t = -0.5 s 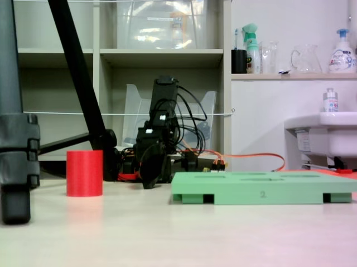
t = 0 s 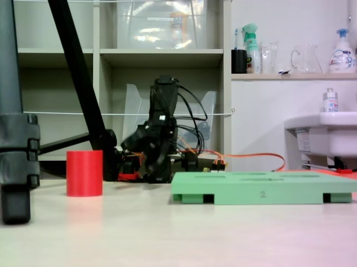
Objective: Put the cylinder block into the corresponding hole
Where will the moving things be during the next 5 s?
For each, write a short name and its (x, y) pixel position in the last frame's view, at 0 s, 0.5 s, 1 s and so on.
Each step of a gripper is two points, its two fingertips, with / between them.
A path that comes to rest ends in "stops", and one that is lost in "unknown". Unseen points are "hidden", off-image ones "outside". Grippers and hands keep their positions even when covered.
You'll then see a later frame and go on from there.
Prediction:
red cylinder block: (84, 173) (80, 173) (77, 173) (73, 173) (70, 172) (93, 161) (202, 128) (236, 147) (247, 157) (250, 162) (251, 163)
gripper: (131, 161)/(148, 177) (109, 138)/(130, 137) (88, 167)/(120, 166) (56, 159)/(88, 158) (38, 173)/(69, 171) (57, 157)/(85, 155) (204, 125)/(231, 123) (235, 149)/(254, 146) (250, 157)/(265, 154) (252, 164)/(268, 160) (251, 168)/(267, 165)

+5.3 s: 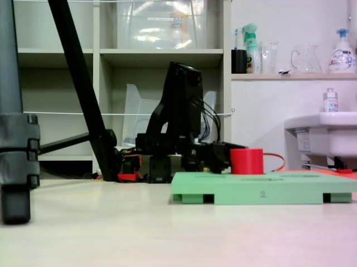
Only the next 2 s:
gripper: (235, 166)/(256, 163) (204, 140)/(225, 145) (166, 151)/(165, 172) (165, 176)/(163, 192) (166, 176)/(163, 192)

